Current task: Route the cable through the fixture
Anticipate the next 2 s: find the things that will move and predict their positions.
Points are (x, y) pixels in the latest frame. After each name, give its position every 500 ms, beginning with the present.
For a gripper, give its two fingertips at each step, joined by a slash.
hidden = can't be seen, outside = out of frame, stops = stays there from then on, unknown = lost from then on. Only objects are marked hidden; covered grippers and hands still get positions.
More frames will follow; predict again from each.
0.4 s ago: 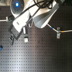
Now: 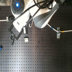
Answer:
white cable: (36, 22) (35, 22) (35, 21) (35, 21) (36, 20)
robot's right gripper: (27, 21)/(28, 21) (27, 23)/(27, 23) (22, 21)/(22, 21) (20, 20)/(21, 20) (19, 19)/(20, 19)

